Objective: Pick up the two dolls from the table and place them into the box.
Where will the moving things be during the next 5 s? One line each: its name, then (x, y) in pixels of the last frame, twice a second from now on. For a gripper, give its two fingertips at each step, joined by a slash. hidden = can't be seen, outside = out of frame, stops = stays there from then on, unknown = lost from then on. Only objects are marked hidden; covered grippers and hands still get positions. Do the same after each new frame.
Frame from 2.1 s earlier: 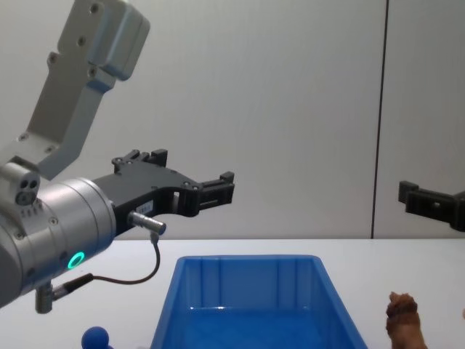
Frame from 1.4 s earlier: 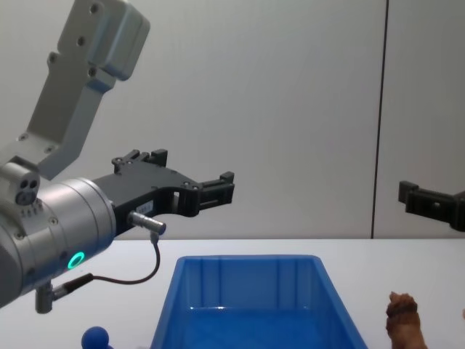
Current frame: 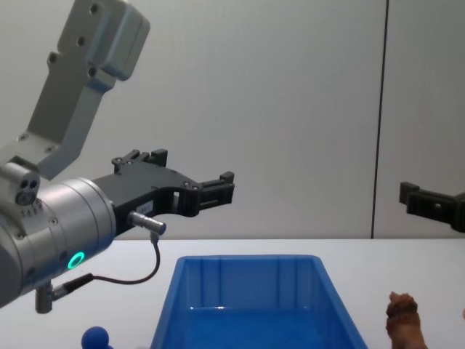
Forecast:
pink pig figurine: (464, 316) (464, 316) (464, 316) (464, 316) (464, 316) (464, 317) (461, 286) (379, 305) (296, 323) (214, 342) (217, 345)
robot's right gripper: (403, 194)/outside (423, 219)/outside (449, 268)/outside (463, 317)/outside outside outside outside (411, 265)/(436, 260) (325, 248)/(348, 242) (264, 257)/(308, 245) (280, 258)/(339, 242)

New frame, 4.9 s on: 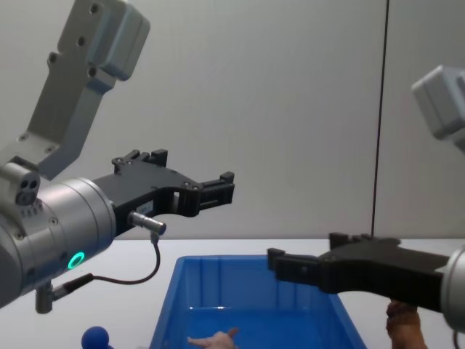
brown lion figurine: (406, 327) (406, 327) (406, 327) (406, 327) (406, 327) (407, 324) (408, 322) (395, 319) (328, 315) (262, 311) (220, 312)
robot's right gripper: (271, 260)/(329, 244) (324, 260)/(385, 245) (377, 288)/(443, 272) (385, 317)/(452, 302) (372, 337)/(437, 323) outside/(426, 347) outside (406, 331)/(427, 327) (368, 272)/(388, 269) (291, 243)/(313, 241) (258, 242)/(305, 237)

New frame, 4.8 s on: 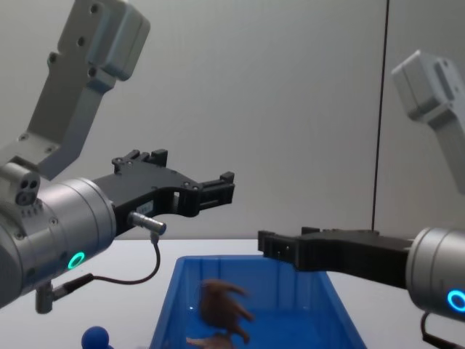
brown lion figurine: (222, 308) (218, 317) (215, 325) stops
blue rounded toy: (96, 345) (96, 345) (96, 345) (96, 345) (96, 345) (96, 345) (96, 345) (96, 344) (100, 333) (128, 284) (156, 235)
robot's left gripper: (163, 159)/(225, 182) (163, 159)/(225, 182) (163, 159)/(225, 182) (160, 163)/(222, 186) (125, 198)/(185, 220) (83, 249)/(142, 270) (59, 298)/(118, 317) (69, 328)/(111, 340) (88, 334)/(105, 339) (105, 283)/(116, 286) (148, 221)/(155, 223)
robot's right gripper: (262, 241)/(299, 237) (270, 239)/(331, 232) (330, 222)/(395, 213) (361, 212)/(430, 202) (371, 209)/(441, 198) (374, 208)/(444, 197) stops

